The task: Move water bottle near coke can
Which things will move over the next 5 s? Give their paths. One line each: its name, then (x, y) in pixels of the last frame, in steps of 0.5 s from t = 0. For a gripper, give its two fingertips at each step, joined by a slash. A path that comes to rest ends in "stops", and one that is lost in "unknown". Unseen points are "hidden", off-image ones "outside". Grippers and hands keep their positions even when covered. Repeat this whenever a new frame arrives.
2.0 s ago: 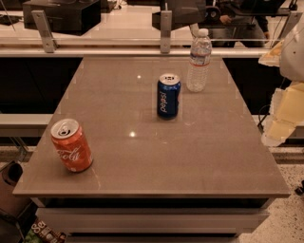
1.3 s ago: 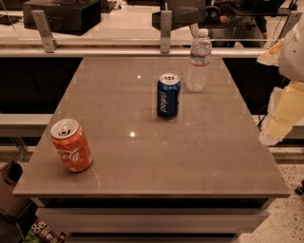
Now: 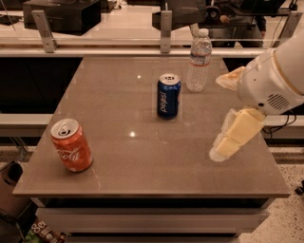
robot gripper: (213, 156)/(217, 81) (189, 163)/(197, 89) (164, 159)/(177, 87) (147, 153)/(164, 82) (145, 152)/(164, 82) (126, 160)/(149, 94) (103, 169)/(130, 105) (95, 170)/(123, 107) (83, 172)/(113, 106) (70, 173)/(102, 107) (56, 171)/(86, 112)

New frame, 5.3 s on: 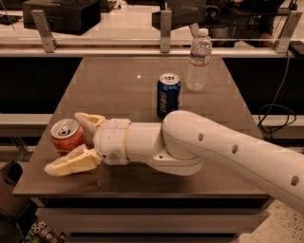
red coke can: (72, 145) (71, 145) (70, 145) (69, 143) (67, 139) (67, 138) (71, 144) (71, 145) (71, 145) (69, 147) (67, 149)
robot gripper: (47, 170)/(76, 115) (48, 158)/(72, 120) (49, 152)/(70, 123) (49, 150)/(69, 121) (47, 146)/(68, 116) (47, 145)/(67, 115) (50, 151)/(70, 121) (50, 152)/(71, 123) (50, 152)/(71, 123) (47, 161)/(73, 121) (41, 185)/(81, 112)

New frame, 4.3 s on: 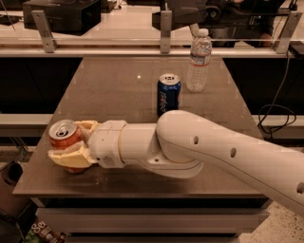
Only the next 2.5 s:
robot gripper: (49, 153)/(70, 124) (43, 177)/(78, 115) (41, 184)/(82, 112) (51, 157)/(96, 86) (70, 121)/(120, 54) (86, 94)/(140, 31)

